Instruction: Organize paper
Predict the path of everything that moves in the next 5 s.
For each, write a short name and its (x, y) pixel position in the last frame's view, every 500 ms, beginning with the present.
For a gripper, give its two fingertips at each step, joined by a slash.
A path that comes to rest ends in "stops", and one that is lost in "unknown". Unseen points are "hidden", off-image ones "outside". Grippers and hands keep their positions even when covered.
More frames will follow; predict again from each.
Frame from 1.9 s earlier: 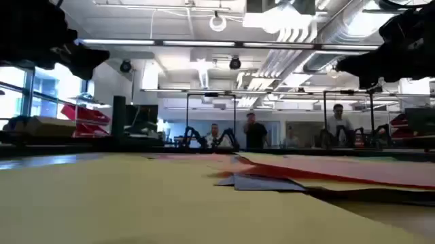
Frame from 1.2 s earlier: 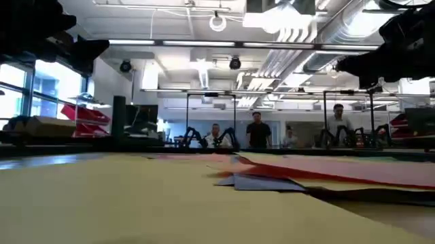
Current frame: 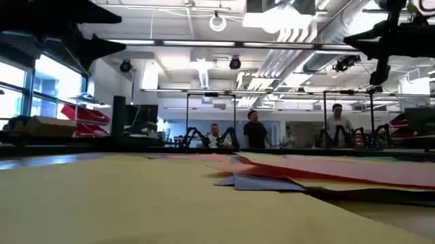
yellow paper sheet: (133, 186) (133, 186) (133, 186) (133, 186) (133, 186) (137, 187) (143, 188) (148, 190) (129, 152) (103, 106) (94, 92)
left gripper: (122, 19)/(126, 46) (130, 10)/(143, 32) (138, 2)/(159, 17) (167, 0)/(183, 14) (180, 30)/(183, 52) (167, 74)/(171, 90) (148, 121)/(159, 125) (129, 167)/(146, 160) (119, 135)/(132, 128) (111, 84)/(117, 79) (109, 71)/(112, 69)
right gripper: (343, 39)/(345, 41) (316, 33)/(318, 35) (289, 26)/(291, 28) (286, 10)/(288, 12) (288, 9)/(290, 12) (289, 12)/(291, 14) (289, 13)/(291, 16) (289, 15)/(291, 18) (294, 13)/(296, 15) (299, 9)/(301, 12) (297, 12)/(299, 15)

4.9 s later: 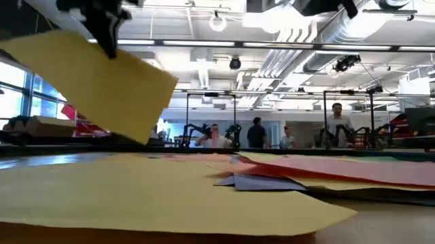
yellow paper sheet: (97, 82) (81, 132) (74, 153) (73, 155) (73, 155) (86, 155) stops
left gripper: (111, 58)/(114, 56) (99, 124)/(102, 121) (94, 147)/(99, 144) (89, 140)/(95, 138) (90, 150)/(96, 148) (101, 155)/(105, 153) (110, 134)/(114, 132) (120, 113)/(126, 112) (108, 93)/(121, 97) (107, 110)/(125, 111) (114, 149)/(136, 145)
right gripper: (300, 12)/(302, 15) (283, 13)/(285, 15) (267, 22)/(269, 24) (265, 26)/(267, 28) (265, 28)/(267, 30) (264, 26)/(266, 28) (272, 16)/(275, 18) (279, 17)/(281, 19) (280, 22)/(282, 24) (279, 19)/(282, 22) (278, 15)/(282, 20)

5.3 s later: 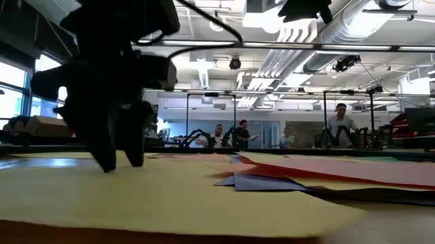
yellow paper sheet: (145, 190) (161, 195) (152, 195) (139, 194) stops
stack of pink paper: (146, 198) (156, 199) (151, 197) (144, 194) stops
blue-grey paper sheet: (262, 182) (273, 184) stops
left gripper: (109, 172)/(137, 167) (127, 173)/(146, 168) (130, 164)/(141, 160) (129, 151)/(137, 148) outside outside outside outside outside outside outside

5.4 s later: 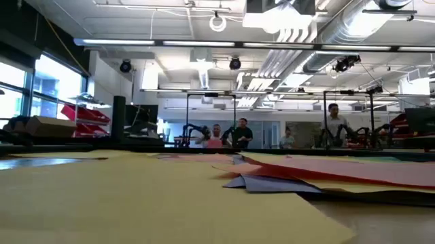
yellow paper sheet: (139, 194) (134, 194) (146, 135) (160, 85) (173, 82) (143, 90) (125, 111) (110, 127) (95, 142) (90, 147) (88, 149)
left gripper: outside outside outside outside (142, 23)/(145, 21) (135, 36)/(137, 34) (98, 63)/(101, 62) (77, 89)/(80, 87) (55, 114)/(58, 112) (44, 124)/(47, 122) (36, 129)/(39, 128)
right gripper: outside outside outside outside outside outside (283, 12)/(290, 16) (285, 17)/(292, 21) (287, 23)/(295, 25) (288, 25)/(295, 28) (288, 27)/(295, 29)

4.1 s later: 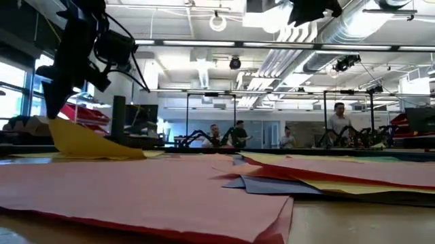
yellow paper sheet: (92, 145) (90, 147) (88, 150) (87, 147) (86, 147) (84, 150) stops
left gripper: (51, 119)/(54, 117) (43, 125)/(46, 123) (35, 131)/(38, 129) (29, 133)/(33, 131) (28, 133)/(32, 132) (29, 134)/(33, 132) (29, 133)/(33, 131) (27, 133)/(33, 130) (66, 123)/(74, 119) (115, 112)/(125, 106) (153, 111)/(166, 105)
right gripper: (287, 24)/(295, 26) (288, 25)/(295, 28) (288, 27)/(296, 29) (288, 28)/(296, 30) (288, 28)/(296, 30) (288, 28)/(296, 30) (283, 30)/(292, 34) (274, 33)/(285, 39) (275, 26)/(287, 37) (278, 17)/(291, 33) (280, 8)/(294, 28)

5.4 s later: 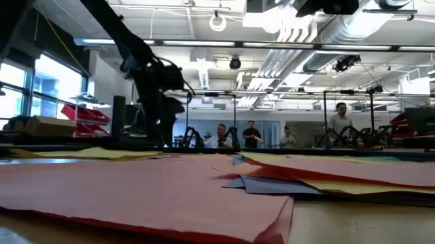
pink paper sheet: (353, 172) (353, 172) (353, 172) (353, 172) (353, 172) (353, 172) (350, 172) (337, 171) (331, 167) (335, 157) (330, 159)
stack of pink paper: (143, 191) (143, 191) (143, 191) (143, 191) (143, 191) (143, 191) (135, 189) (103, 180) (92, 177) (95, 180) (95, 180)
blue-grey paper sheet: (273, 184) (273, 184) (273, 184) (273, 184) (273, 184) (273, 184) (261, 183) (209, 175) (197, 173) stops
left gripper: (151, 145)/(167, 144) (152, 156)/(160, 155) (160, 137)/(168, 136) (171, 69)/(177, 61) (173, 44)/(175, 25) (254, 78)/(266, 57) (306, 139)/(324, 131) (279, 163)/(298, 163) (264, 162)/(284, 162) stops
right gripper: (277, 0)/(296, 17) (277, 0)/(294, 20) (275, 1)/(289, 23) (330, 68)/(337, 66) (373, 58)/(378, 56) outside outside outside outside (412, 152)/(420, 163) (342, 148)/(360, 165)

